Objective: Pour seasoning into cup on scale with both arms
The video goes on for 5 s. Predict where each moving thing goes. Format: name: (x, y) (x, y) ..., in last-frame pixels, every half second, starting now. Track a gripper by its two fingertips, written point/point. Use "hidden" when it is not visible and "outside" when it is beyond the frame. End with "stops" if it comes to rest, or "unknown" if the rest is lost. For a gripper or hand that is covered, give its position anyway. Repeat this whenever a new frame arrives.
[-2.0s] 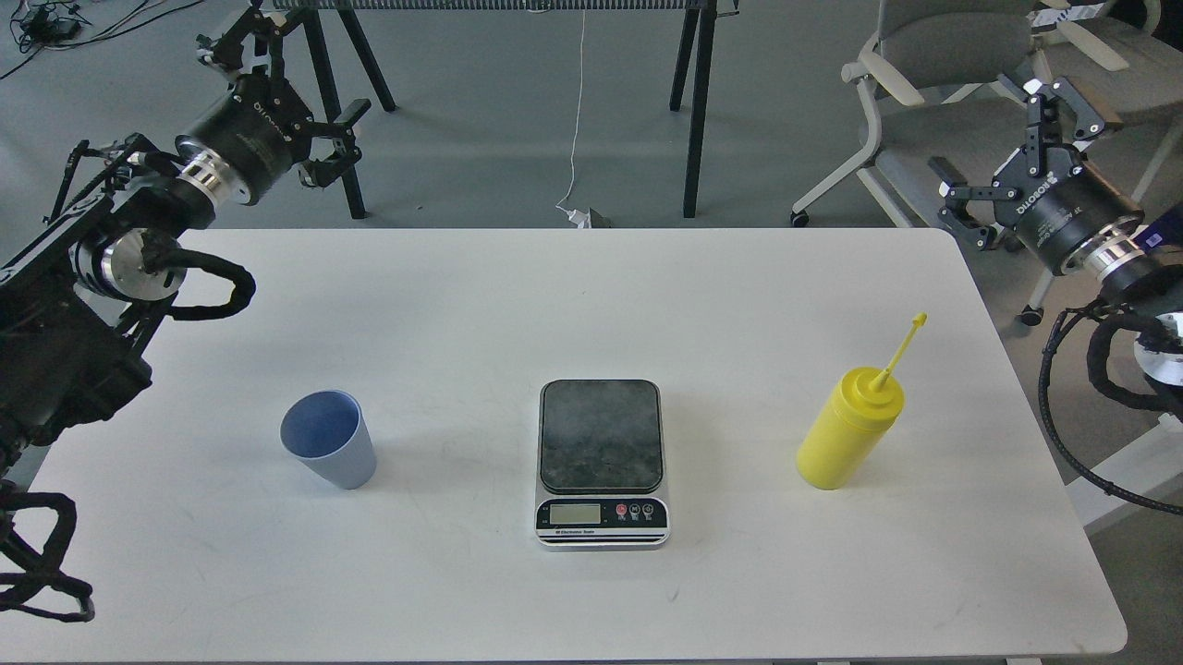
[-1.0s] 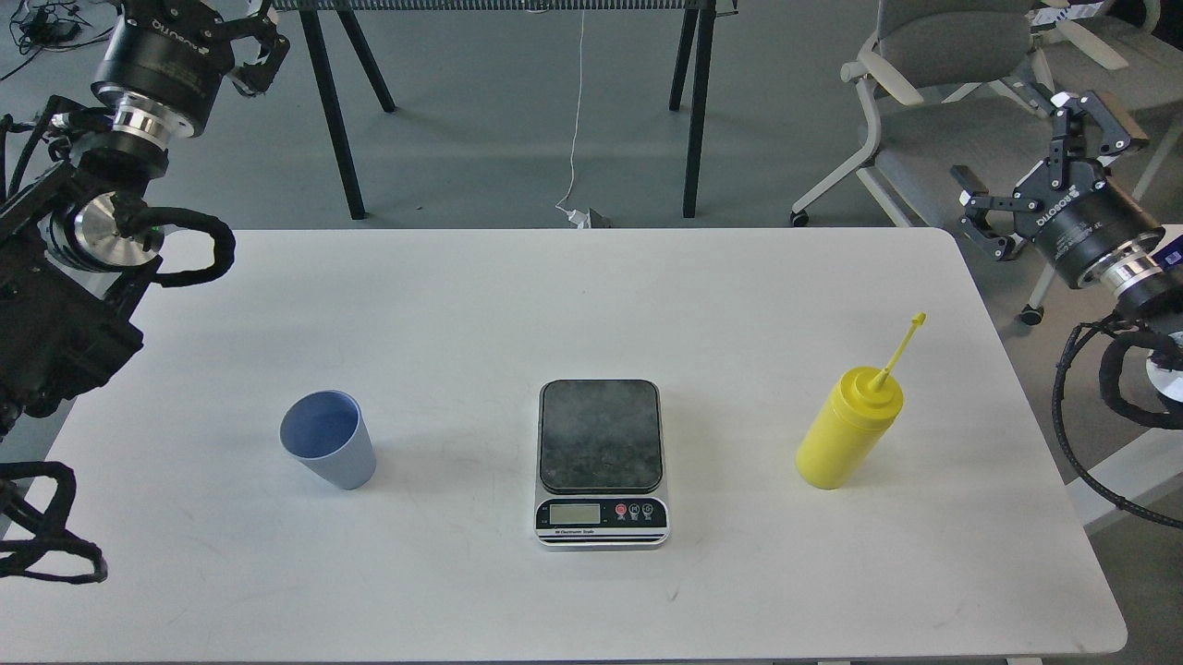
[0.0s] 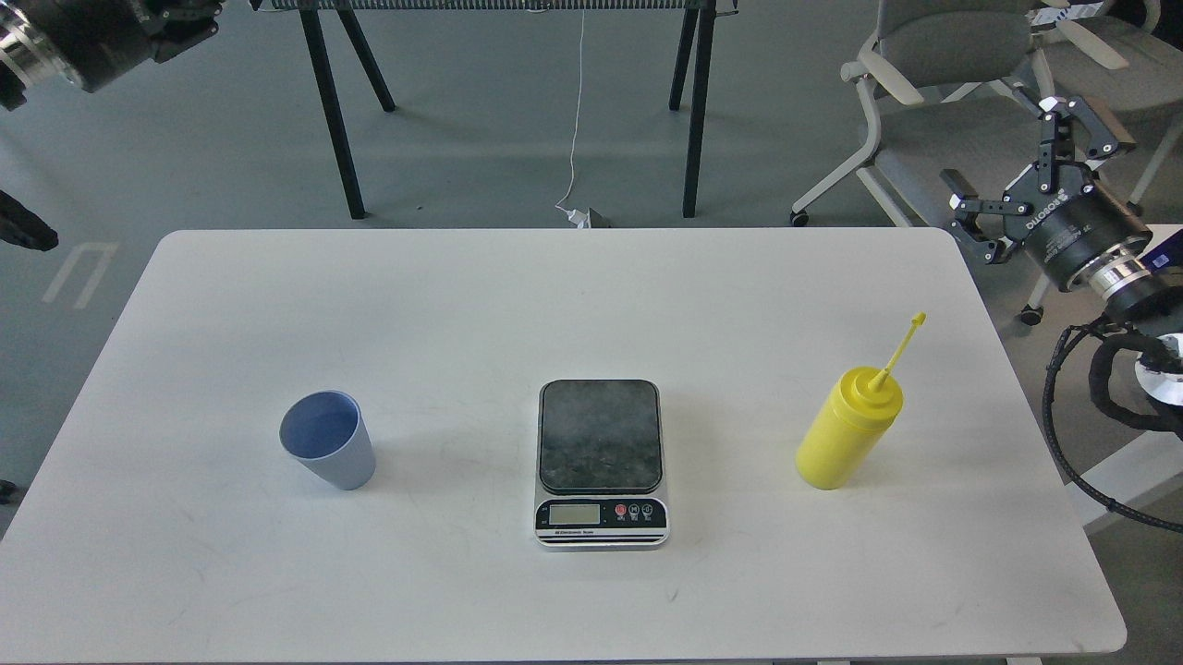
blue plastic cup: (329, 440) (329, 440) (329, 440) (329, 440) (329, 440) (329, 440) (329, 440) (329, 440) (365, 436) (470, 412) (574, 387)
robot's left gripper: outside (432, 279)/(383, 237) (387, 367)/(345, 311) (348, 390)/(308, 332) (326, 415)/(287, 356) (319, 431)/(281, 373) (332, 438)/(295, 384) (344, 437)/(319, 402) (331, 417)/(331, 417) (339, 364)/(339, 364) (563, 319)/(562, 318)
robot's right gripper: (1024, 89)/(953, 165) (1025, 89)/(954, 164) (1025, 100)/(955, 175) (1027, 107)/(957, 180) (1029, 115)/(960, 188) (1027, 118)/(959, 191) (1030, 122)/(961, 195) (1030, 130)/(963, 202) (1033, 136)/(965, 207) stops

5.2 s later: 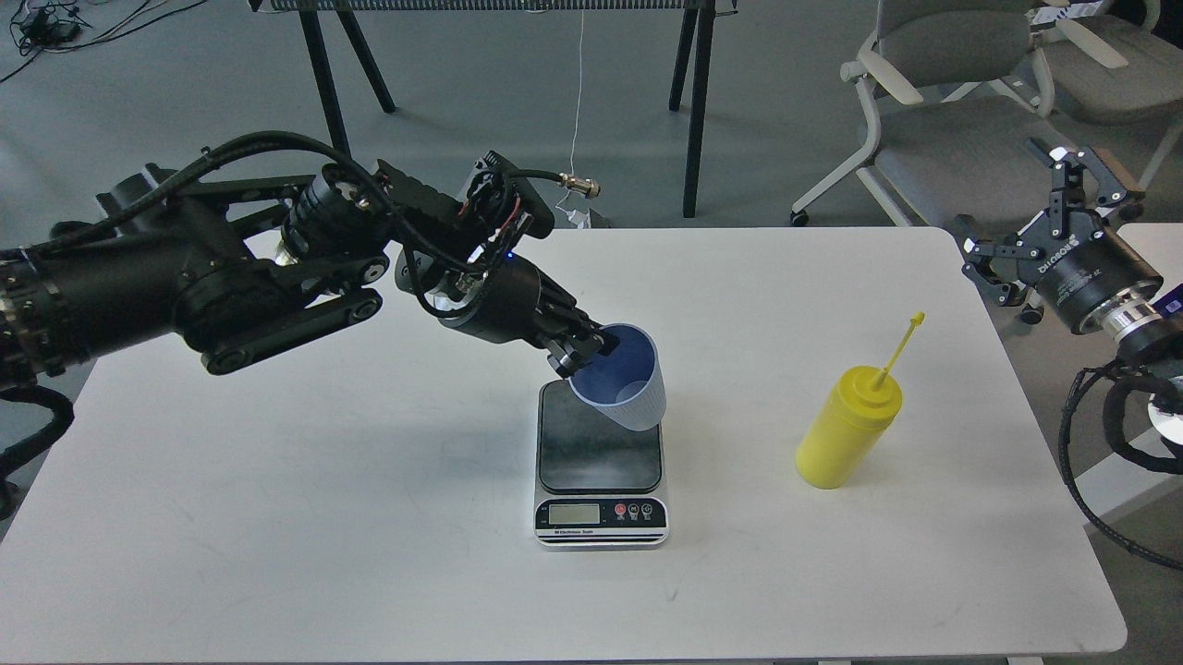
blue plastic cup: (619, 377) (622, 383) (602, 412) (611, 412) stops
robot's left gripper: (614, 351)/(613, 350) (616, 364)/(614, 361) (589, 396)/(587, 393) (598, 400)/(584, 378) (628, 371)/(588, 320) (561, 25)/(526, 77) outside/(425, 42) (447, 10)/(443, 84) (453, 29)/(445, 101) (455, 47)/(444, 116) (459, 61)/(447, 127)
robot's right gripper: (1036, 140)/(968, 210) (1046, 138)/(977, 208) (1051, 141)/(982, 211) (1051, 144)/(982, 214) (1049, 152)/(981, 221) (1137, 150)/(1050, 224) outside/(1144, 424) (1031, 414)/(961, 467) (944, 439)/(881, 493) (908, 430)/(844, 481) (896, 428)/(831, 477)

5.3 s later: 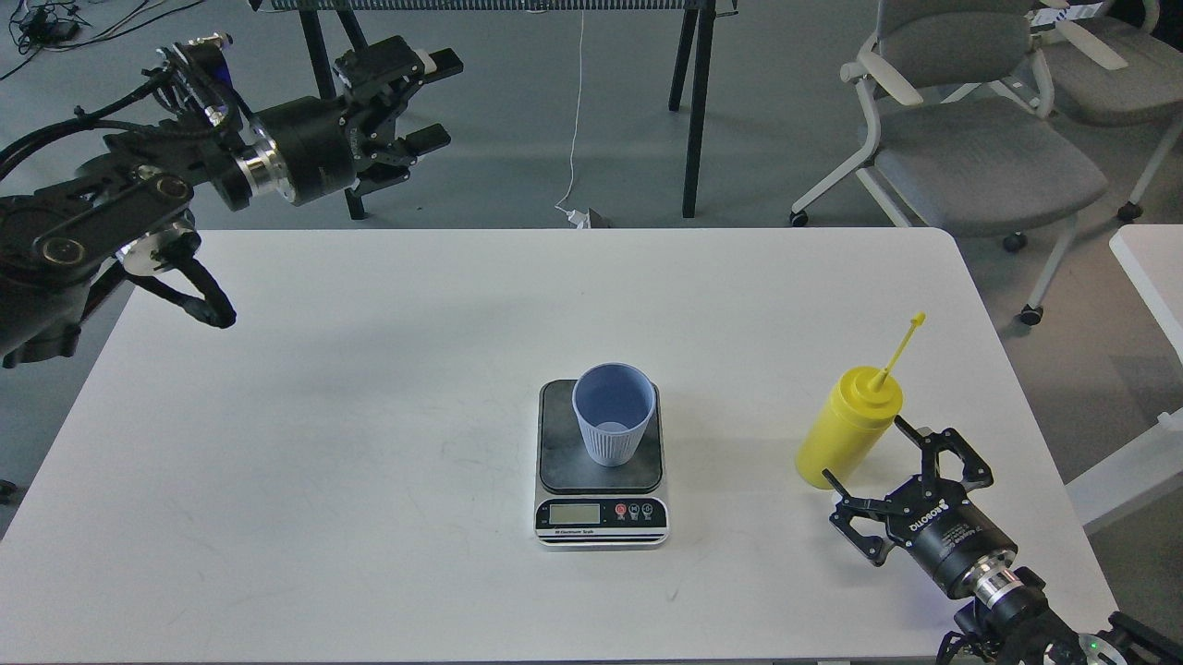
yellow squeeze bottle: (848, 427) (848, 426) (842, 419) (848, 384) (915, 146) (887, 9) (732, 82) (653, 162) (624, 200) (603, 230) (597, 234)
robot's left gripper: (459, 67)/(447, 132) (466, 79)/(453, 143) (466, 87)/(452, 150) (467, 104)/(453, 166) (471, 99)/(459, 161) (485, 81)/(476, 147) (484, 95)/(475, 160) (475, 104)/(466, 168) (475, 110)/(466, 174) (480, 113)/(472, 177) (476, 125)/(468, 187)
robot's right gripper: (897, 418)/(832, 465) (875, 416)/(810, 460) (859, 401)/(796, 441) (823, 409)/(817, 412) (970, 181)/(965, 184) outside (686, 44)/(689, 46) (625, 135)/(629, 136) (582, 182)/(585, 183) (578, 218)/(581, 218) (572, 210)/(576, 210)

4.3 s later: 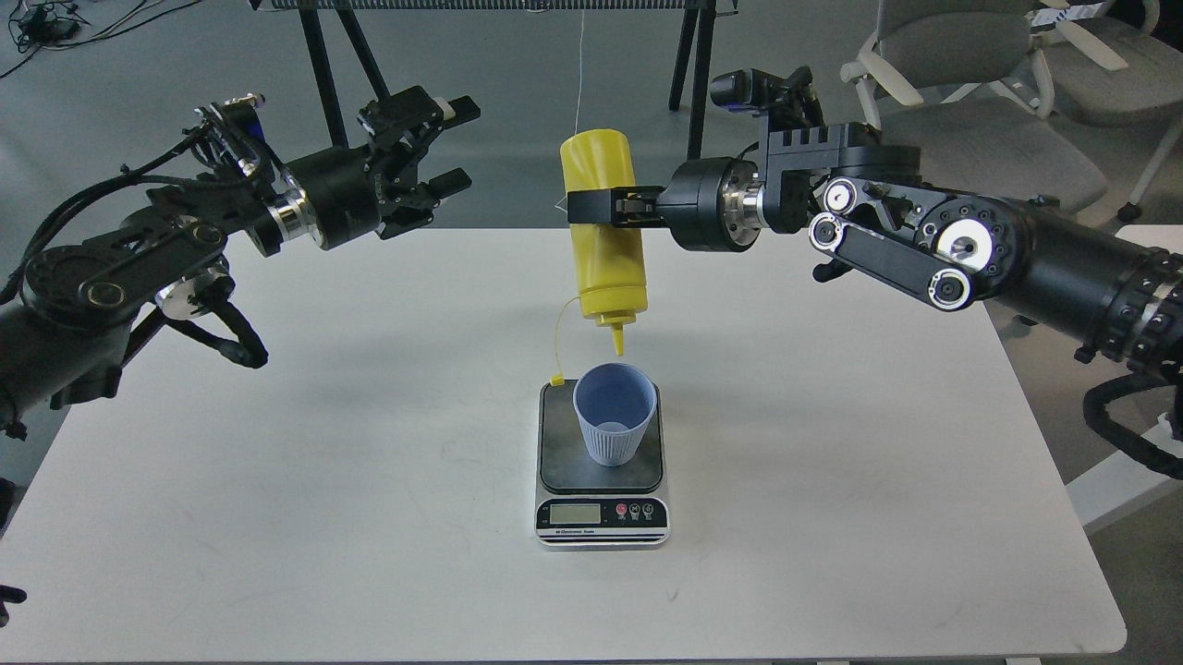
yellow squeeze bottle: (604, 229) (599, 233) (683, 35) hidden (978, 301) (914, 326) (871, 349) (855, 362) (851, 375) (848, 383) (847, 384)
robot's left gripper: (478, 112)/(470, 176) (478, 123)/(469, 186) (477, 126)/(468, 188) (476, 136)/(466, 197) (488, 163)/(475, 221) (493, 168)/(479, 226) (486, 169)/(472, 226) stops
robot's right gripper: (577, 210)/(581, 210) (578, 222)/(582, 222) outside outside (966, 298)/(962, 298) (886, 327)/(882, 328) (844, 354)/(839, 355) (848, 357)/(822, 364) (862, 370)/(801, 386) (889, 390)/(821, 409) (909, 427)/(838, 452)

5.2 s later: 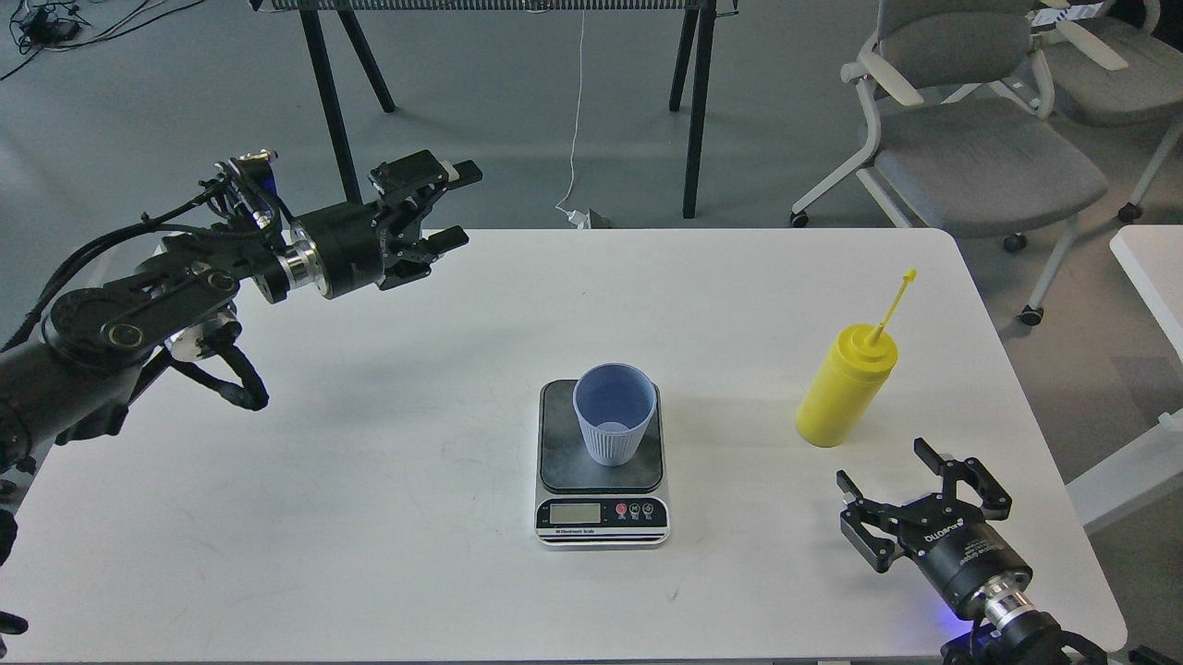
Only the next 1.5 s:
robot's left gripper: (480, 175)/(467, 232) (474, 148)/(466, 209) (457, 20)/(464, 97) outside/(373, 72)
robot's right gripper: (938, 445)/(865, 475) outside outside (1091, 44)/(994, 110)

